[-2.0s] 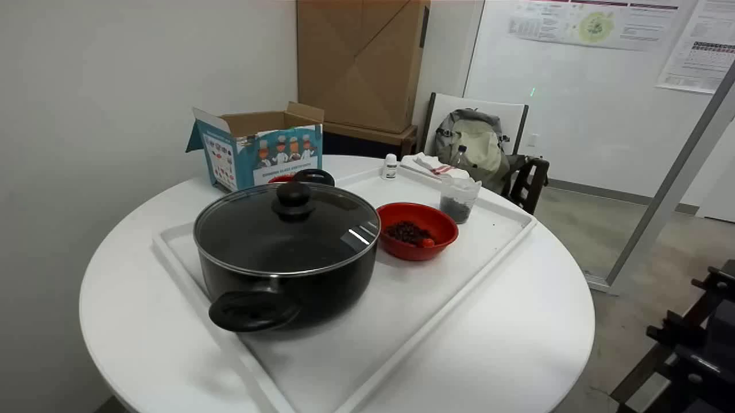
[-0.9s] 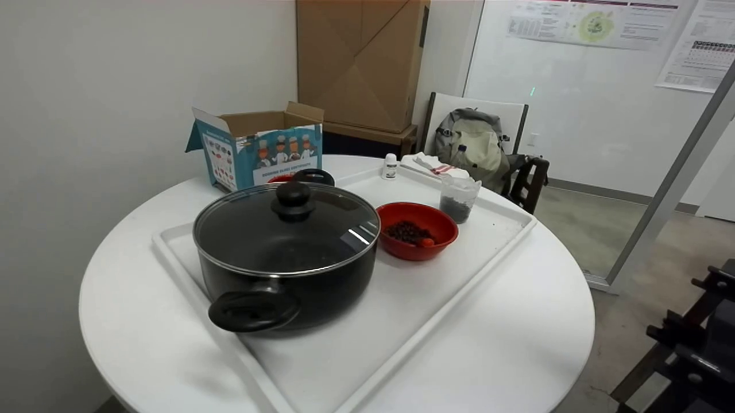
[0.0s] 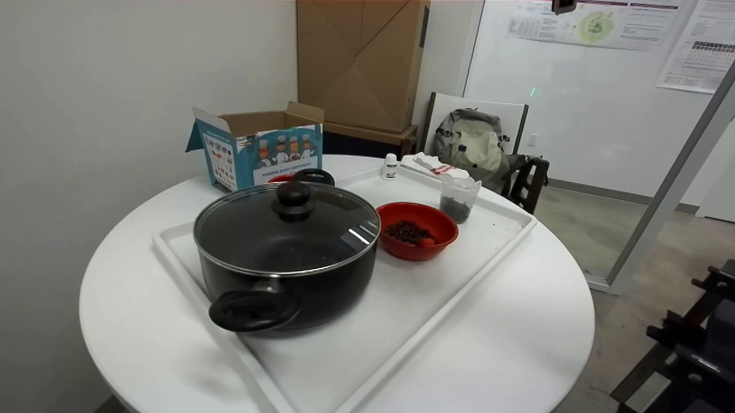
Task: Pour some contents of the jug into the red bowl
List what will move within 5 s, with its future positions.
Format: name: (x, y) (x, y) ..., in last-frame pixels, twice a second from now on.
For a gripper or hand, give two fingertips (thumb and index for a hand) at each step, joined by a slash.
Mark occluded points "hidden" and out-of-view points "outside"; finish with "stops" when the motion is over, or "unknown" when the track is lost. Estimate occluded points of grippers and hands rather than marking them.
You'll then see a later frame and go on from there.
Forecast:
human hand: outside outside outside outside (732, 228)/(721, 234) (726, 242)/(706, 244) (725, 250)/(702, 250) (726, 255)/(705, 255) (723, 260)/(703, 262) (718, 266)/(699, 270) (711, 271)/(692, 275)
gripper: (560, 11)/(563, 15) (550, 52)/(578, 52) (525, 65)/(561, 64) (489, 83)/(525, 86) (497, 108)/(533, 111) (491, 139)/(526, 142) (480, 157)/(513, 159) (476, 158)/(508, 162) (476, 160)/(505, 167) (473, 168)/(502, 175) (471, 177)/(500, 184)

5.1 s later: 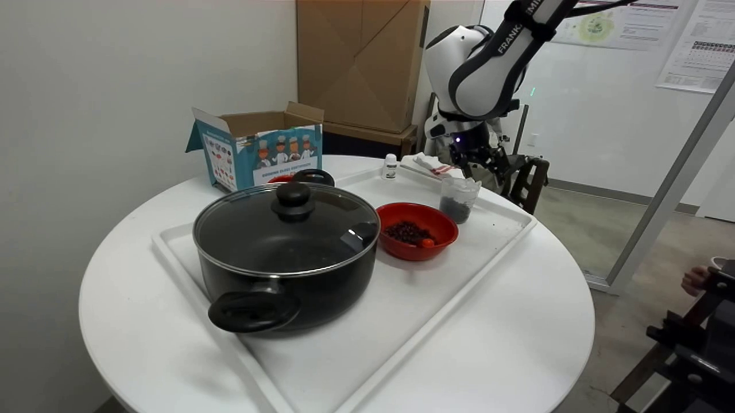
clear plastic jug with dark beans: (458, 200) (458, 200) (458, 200) (454, 197) (450, 195) (444, 177) (438, 166) (443, 164) (448, 162) (464, 154) (465, 143)
gripper: (470, 178)/(500, 185) (463, 180)/(491, 187) (456, 181)/(482, 188) (463, 186)/(476, 190) (466, 187)/(474, 189) (460, 168)/(468, 170) (449, 149)/(458, 150) (446, 129)/(456, 130) (456, 127)/(467, 129) (466, 111)/(478, 112) (461, 99)/(474, 100)

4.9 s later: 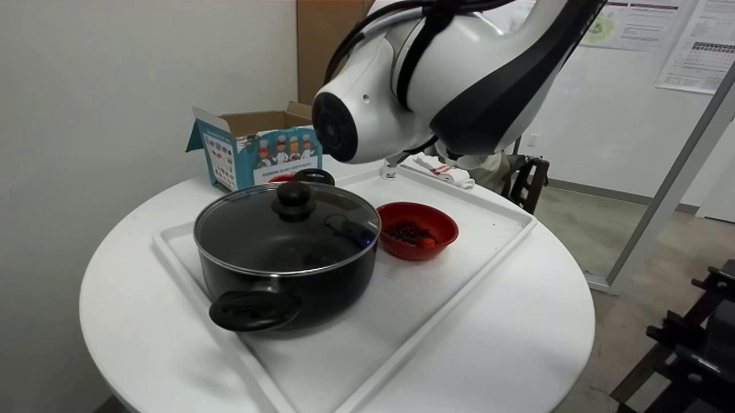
gripper: (464, 100)/(477, 101) (454, 97)/(467, 97) (445, 92)/(458, 92) (432, 84)/(445, 85) (426, 77)/(439, 77) (421, 69)/(434, 70) (421, 64)/(435, 66) (421, 61)/(434, 63) (422, 61)/(436, 62) (425, 58)/(439, 59) (425, 54)/(439, 55)

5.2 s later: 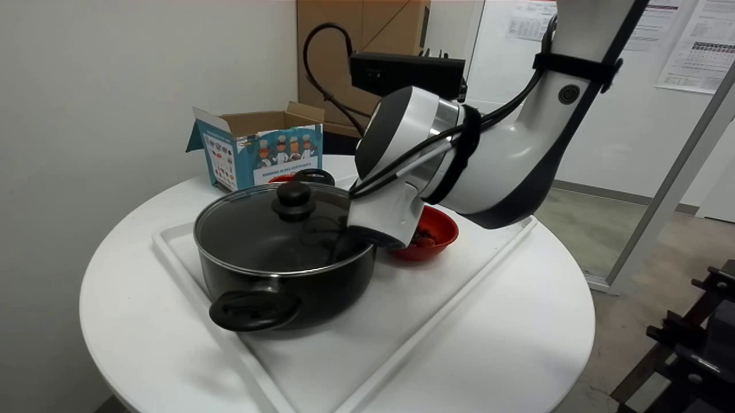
clear plastic jug with dark beans: hidden hidden hidden hidden hidden (455, 142) (459, 138) (480, 131) (479, 140) (486, 166) (491, 187)
gripper: (424, 52)/(438, 54) (427, 53)/(441, 55) (443, 63)/(456, 65) (454, 87)/(467, 90) (470, 104)/(480, 109) (481, 108)/(490, 114) (493, 113)/(499, 118) (517, 114)/(522, 119) (516, 130)/(518, 135) (526, 159)/(527, 164) (528, 180)/(528, 185)

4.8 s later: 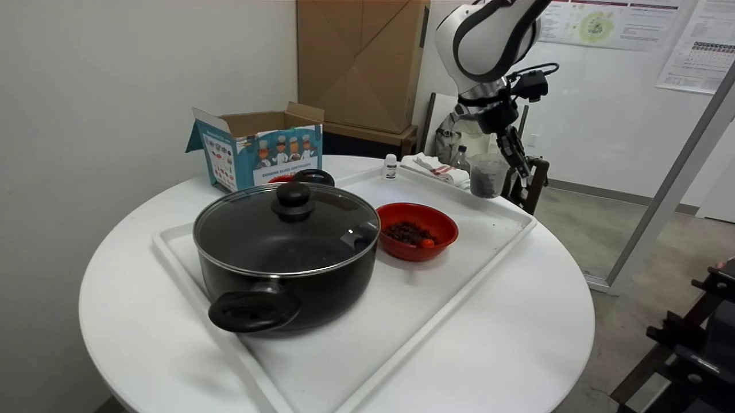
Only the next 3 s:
clear plastic jug with dark beans: (489, 177) (495, 201) stops
gripper: (527, 172)/(528, 177) (532, 197)/(533, 202) (533, 199)/(535, 207) (528, 170)/(529, 185) (536, 97)/(529, 107) (532, 37)/(512, 46) (527, 39)/(502, 41)

